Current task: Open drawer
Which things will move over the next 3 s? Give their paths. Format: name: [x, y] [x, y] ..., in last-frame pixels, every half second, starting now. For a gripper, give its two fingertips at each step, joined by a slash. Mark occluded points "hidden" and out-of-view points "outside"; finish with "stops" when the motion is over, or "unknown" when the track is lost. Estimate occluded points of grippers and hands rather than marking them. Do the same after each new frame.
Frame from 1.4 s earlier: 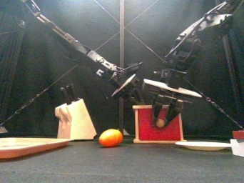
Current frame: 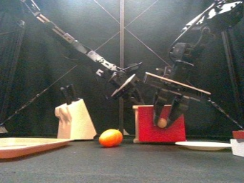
red drawer with wooden knob: [160, 124] [162, 124] [164, 125] [164, 124] [165, 123] [167, 124] [167, 125]
white plate: [205, 146] [205, 146] [207, 146] [210, 147] [212, 147] stops
left gripper: [142, 107]/[144, 106] [142, 107]/[144, 106] [142, 107]/[145, 106] [142, 107]/[145, 105] [140, 107]/[143, 105] [136, 103]/[138, 101] [133, 99]/[136, 96]
right gripper: [156, 126]/[167, 127] [157, 127]/[170, 128] [160, 127]/[173, 129] [162, 127]/[175, 130] [163, 125]/[177, 128] [160, 121]/[181, 126] [150, 115]/[183, 126]

